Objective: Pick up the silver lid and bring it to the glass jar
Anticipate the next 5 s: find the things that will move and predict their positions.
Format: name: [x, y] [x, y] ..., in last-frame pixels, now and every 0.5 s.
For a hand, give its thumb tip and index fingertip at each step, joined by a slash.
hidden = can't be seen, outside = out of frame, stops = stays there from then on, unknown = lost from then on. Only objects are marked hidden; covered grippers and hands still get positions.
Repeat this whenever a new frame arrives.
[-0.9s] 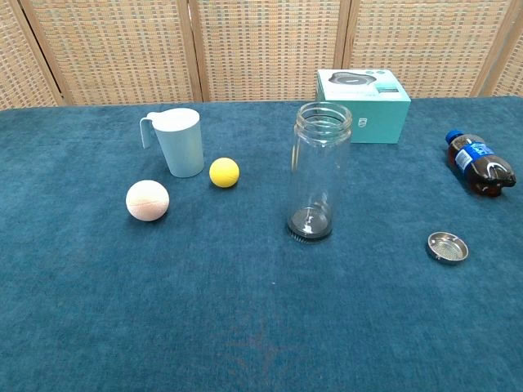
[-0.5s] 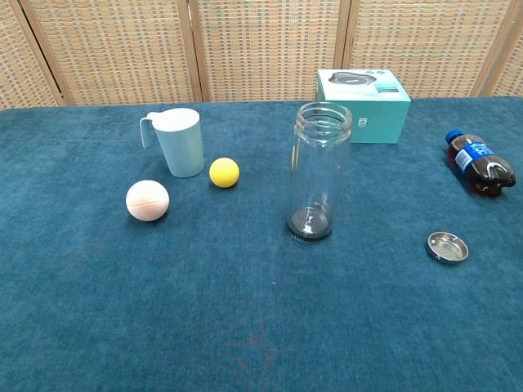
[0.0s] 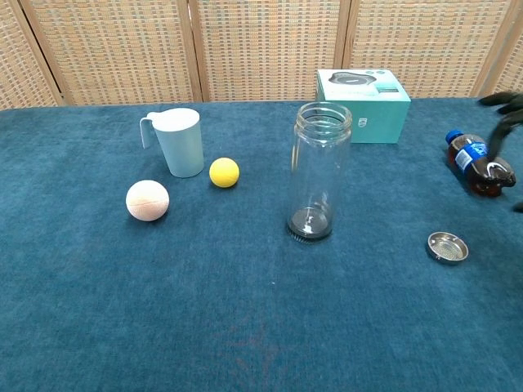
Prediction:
silver metal lid: [448, 248] [448, 248] [448, 248] [448, 248] [448, 249] [452, 248] [474, 224] [516, 123] [431, 41] [370, 77] [334, 99]
five-fingered robot hand: [514, 208]/[490, 158] [467, 231]/[453, 197] [445, 246]/[438, 223] [454, 248]/[448, 232] [450, 247]/[451, 238] [450, 243]/[455, 238] [472, 217]/[479, 212] [521, 114]/[521, 105] [430, 25]/[436, 15] [362, 63]/[369, 53] [323, 87]/[329, 78]

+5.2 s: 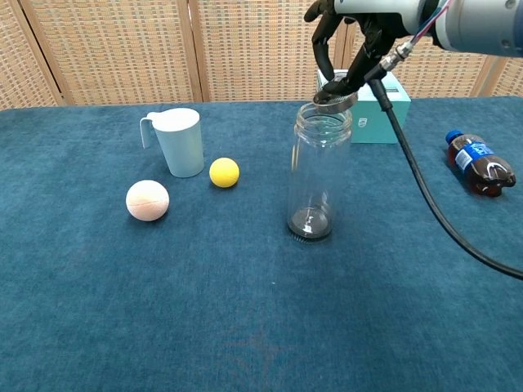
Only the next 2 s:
silver metal lid: [335, 100] [324, 110] [324, 127] stops
five-fingered robot hand: [324, 87]/[330, 79] [324, 100]/[329, 91] [337, 120]/[292, 28] outside outside

